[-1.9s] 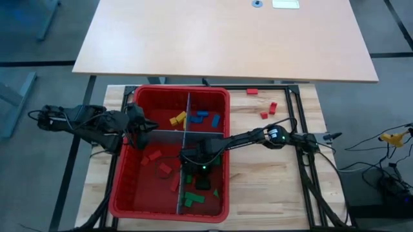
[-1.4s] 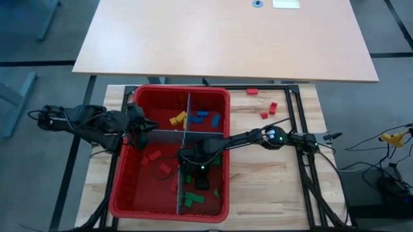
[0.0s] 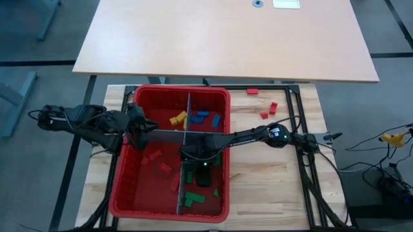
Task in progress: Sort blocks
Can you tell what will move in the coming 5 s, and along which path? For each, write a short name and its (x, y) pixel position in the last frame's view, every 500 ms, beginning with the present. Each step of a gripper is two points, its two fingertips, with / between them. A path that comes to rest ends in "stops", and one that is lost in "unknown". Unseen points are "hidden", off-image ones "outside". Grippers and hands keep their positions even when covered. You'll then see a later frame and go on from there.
right gripper: (194, 152)/(204, 153) (193, 158)/(205, 157) (192, 163)/(206, 160) (191, 163)/(205, 159) (192, 162)/(206, 158) (194, 160)/(208, 156) stops

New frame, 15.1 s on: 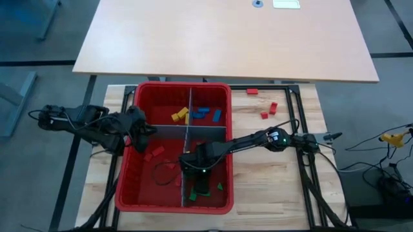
right gripper: (190, 157)/(203, 157) (189, 156)/(202, 157) (190, 156)/(202, 157) (191, 155)/(202, 155) (192, 153)/(202, 153) (193, 153)/(202, 152) (195, 151)/(204, 150) (195, 147)/(205, 146) (195, 149)/(208, 148) (196, 151)/(209, 150) (197, 151)/(210, 151)

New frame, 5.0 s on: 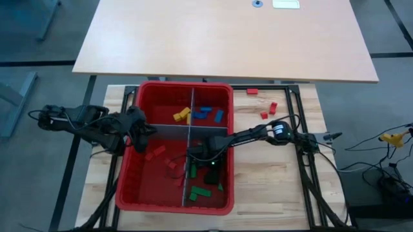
green rectangular block: (193, 171) (198, 171) (202, 172) (206, 172) (206, 172) (205, 173) (203, 171) stops

